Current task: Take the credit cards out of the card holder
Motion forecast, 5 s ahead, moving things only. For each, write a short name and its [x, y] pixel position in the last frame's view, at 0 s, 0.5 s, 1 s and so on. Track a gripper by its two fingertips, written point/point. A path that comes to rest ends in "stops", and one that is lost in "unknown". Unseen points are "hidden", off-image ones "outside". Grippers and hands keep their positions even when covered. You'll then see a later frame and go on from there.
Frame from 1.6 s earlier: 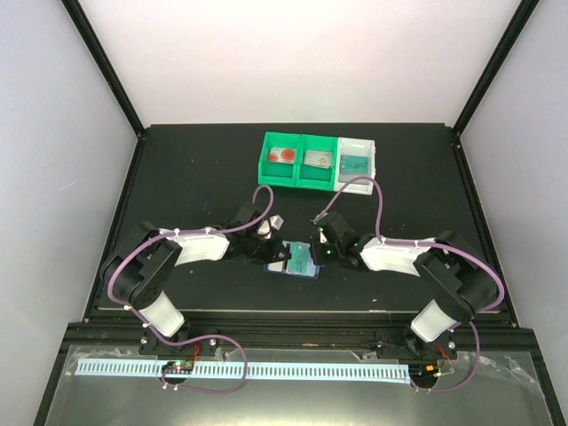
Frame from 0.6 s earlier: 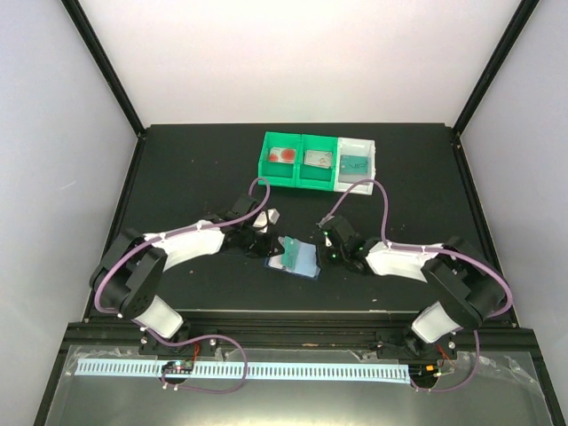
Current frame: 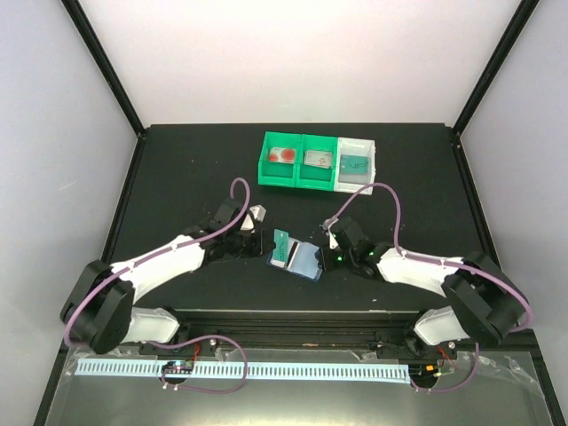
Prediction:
teal VIP card: [280, 246] [283, 242] [285, 238] [287, 238] [290, 256] [292, 274] [293, 273] [290, 244] [284, 229] stops
left gripper: [275, 244]/[275, 247] [276, 242]/[276, 245] [277, 240]/[277, 243] [278, 241]/[278, 244] [278, 255]/[278, 258] [278, 269]/[278, 272] [277, 268]/[277, 270] [274, 245]/[274, 248] [269, 233]/[269, 236] stops
right gripper: [318, 260]/[319, 264] [308, 253]/[309, 257] [298, 246]/[298, 249] [291, 243]/[291, 246] [294, 260]/[295, 263] [298, 276]/[299, 279] [300, 275]/[300, 279] [299, 251]/[299, 255] [295, 240]/[295, 244] stops

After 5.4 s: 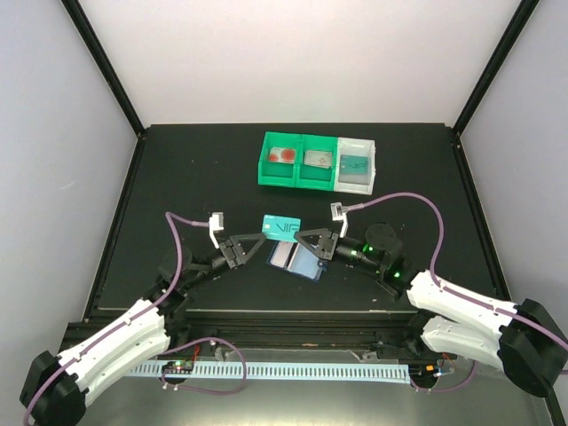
teal VIP card: [281, 229] [280, 236] [303, 214] [314, 200] [334, 182] [372, 155] [370, 151] [358, 154] [355, 162] stops
left gripper: [265, 234]/[265, 237] [260, 240]/[260, 242] [265, 256]/[265, 259] [268, 261]/[268, 264] [270, 262]/[270, 265] [272, 262]/[272, 265] [271, 260]/[271, 264] [271, 259]/[271, 263] [271, 259]/[271, 263] [273, 255]/[273, 259] [277, 249]/[277, 252]
right gripper: [294, 233]/[294, 237] [295, 240]/[295, 243] [317, 218]/[317, 221] [328, 204]/[328, 207] [346, 185]/[346, 188] [380, 156]/[380, 158] [377, 151]/[377, 154] [362, 148]/[365, 152] [359, 143]/[367, 149] [358, 151]/[368, 159] [345, 185]/[353, 191]

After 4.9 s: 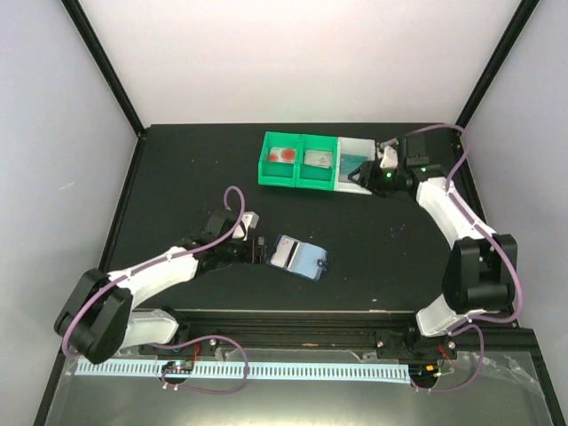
white floral card: [286, 252] [288, 254] [294, 261] [294, 261] [295, 261] [295, 261] [299, 259] [304, 257] [302, 257] [302, 256] [308, 251]
left gripper: [276, 248]/[276, 252] [283, 251]/[283, 254] [286, 264]/[286, 268] [287, 258]/[287, 261] [287, 262]/[287, 264] [286, 262]/[286, 264] [287, 261]/[287, 264] [287, 261]/[287, 264] [287, 261]/[287, 264] [286, 259]/[286, 262] [284, 248]/[284, 252]
right gripper: [348, 176]/[356, 181] [335, 223]/[340, 233] [312, 248]/[321, 253] [303, 251]/[310, 256] [300, 254]/[304, 259] [300, 255]/[302, 257] [304, 253]/[305, 255] [310, 251]/[311, 254] [308, 252]/[309, 255] [308, 250]/[309, 253] [314, 245]/[314, 248]

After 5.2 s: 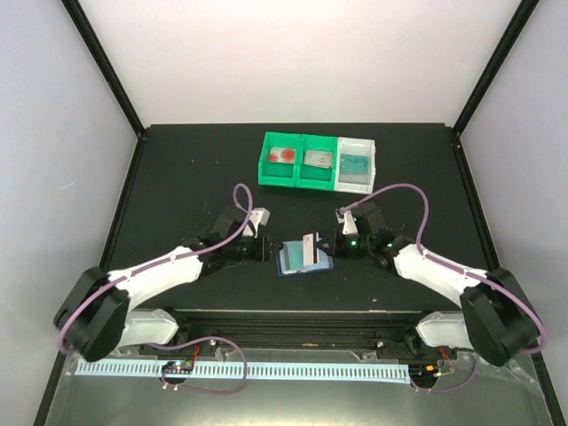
white floral card: [311, 248] [308, 242] [306, 238] [307, 239] [303, 240] [290, 228] [296, 238] [297, 236] [300, 211] [306, 164] [312, 153]
left gripper: [283, 244]/[283, 248] [283, 242]/[288, 246] [285, 243]/[295, 249] [286, 247]/[299, 252] [287, 246]/[291, 249] [279, 236]/[280, 239] [285, 246]/[285, 248] [278, 245]/[284, 253] [263, 243]/[278, 258] [253, 247]/[272, 263] [255, 252]/[275, 268]
right gripper: [316, 243]/[316, 246] [315, 237]/[315, 240] [314, 233]/[314, 236] [312, 234]/[313, 237] [310, 234]/[311, 237] [307, 237]/[309, 242] [306, 238]/[306, 241] [308, 235]/[309, 238] [310, 211]/[311, 213] [313, 163]/[313, 166] [315, 153]/[316, 156]

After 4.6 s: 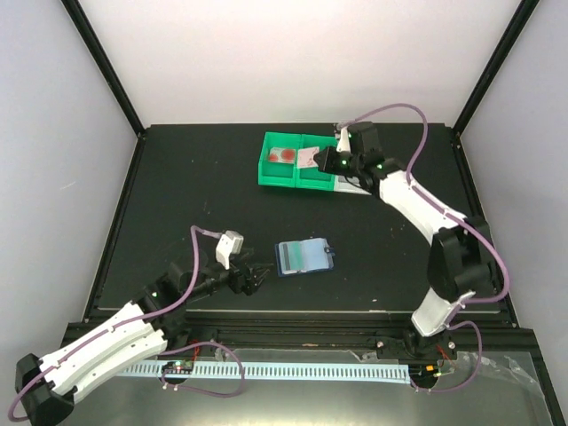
blue card holder: [304, 256] [304, 256] [304, 256] [304, 256] [304, 256] [304, 256] [304, 256] [304, 256] [304, 256] [304, 257] [293, 262]
left gripper: [255, 249]/[274, 264] [255, 253]/[275, 268] [252, 251]/[273, 265] [250, 249]/[270, 262] [254, 250]/[270, 260] [259, 253]/[269, 260] [265, 251]/[270, 255] [275, 231]/[277, 236] [285, 240]/[288, 244] [287, 243]/[287, 247] [278, 247]/[279, 250]
right gripper: [313, 156]/[314, 159] [316, 152]/[317, 155] [311, 153]/[315, 156] [315, 148]/[321, 153] [317, 153]/[324, 158] [319, 159]/[325, 164] [319, 170]/[325, 175] [313, 202]/[318, 207] [308, 233]/[311, 238] [295, 244]/[297, 248] [281, 253]/[283, 257]

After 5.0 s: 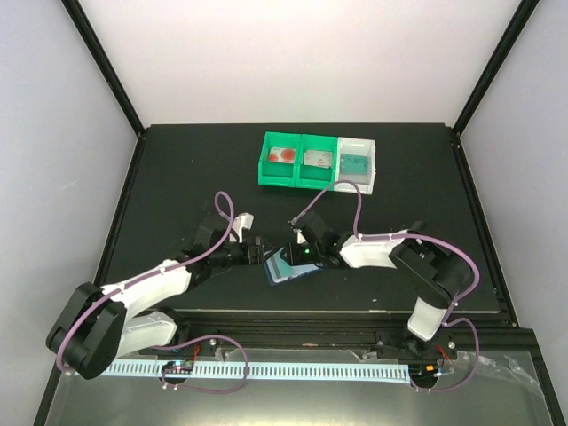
blue card holder: [292, 263] [287, 268] [282, 274] [281, 275] [281, 274] [280, 273] [280, 272] [280, 272] [280, 272] [283, 272] [286, 272]
left gripper: [278, 247]/[279, 250] [274, 248]/[275, 252] [271, 250]/[271, 253] [268, 252]/[269, 256] [268, 263]/[268, 266] [268, 265]/[268, 268] [268, 264]/[268, 266] [270, 265]/[270, 268] [272, 264]/[272, 266] [275, 263]/[275, 265] [285, 267]/[285, 270]
right gripper: [280, 254]/[282, 257] [278, 264]/[279, 267] [275, 274]/[276, 277] [275, 275]/[276, 278] [275, 272]/[276, 275] [275, 270]/[276, 274] [275, 270]/[276, 273] [275, 269]/[276, 273] [275, 269]/[275, 273] [277, 270]/[278, 273] [286, 269]/[287, 273]

